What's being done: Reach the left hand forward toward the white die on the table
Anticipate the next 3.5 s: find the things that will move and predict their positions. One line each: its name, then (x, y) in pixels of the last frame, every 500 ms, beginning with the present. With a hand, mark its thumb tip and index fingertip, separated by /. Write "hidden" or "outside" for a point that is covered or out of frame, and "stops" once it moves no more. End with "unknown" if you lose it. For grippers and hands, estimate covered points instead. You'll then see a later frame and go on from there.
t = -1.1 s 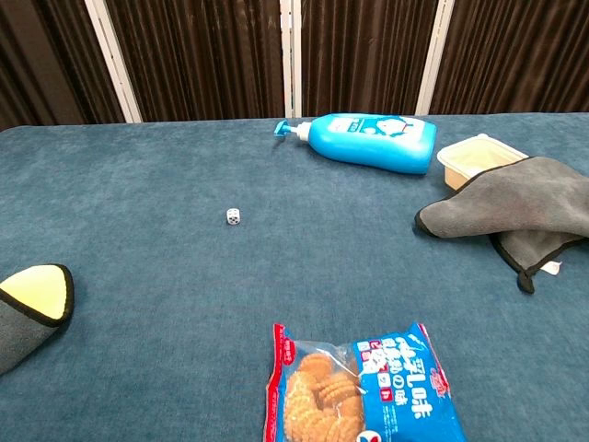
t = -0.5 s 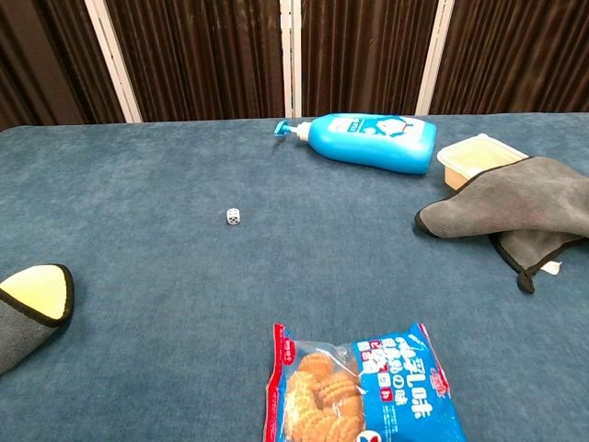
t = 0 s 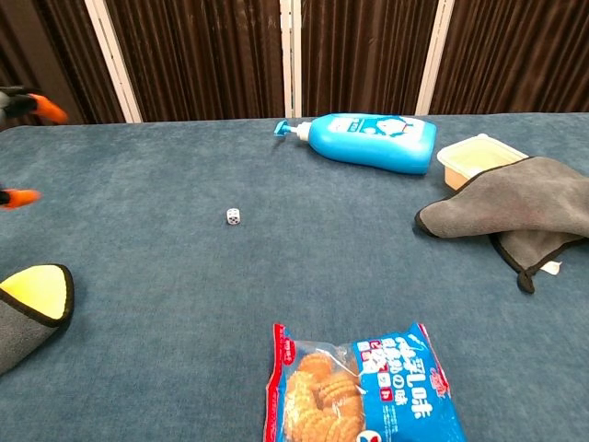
white die: (234, 216) (234, 216) (234, 216) (234, 216) (237, 212) (245, 195) (240, 175) (217, 217)
left robot hand: (38, 195)/(65, 119) (139, 199)/(155, 154) (202, 212)/(210, 181) (233, 225)/(240, 200) (238, 221)/(243, 202) (243, 203)/(249, 187) (229, 175)/(243, 149) (179, 183)/(208, 121)

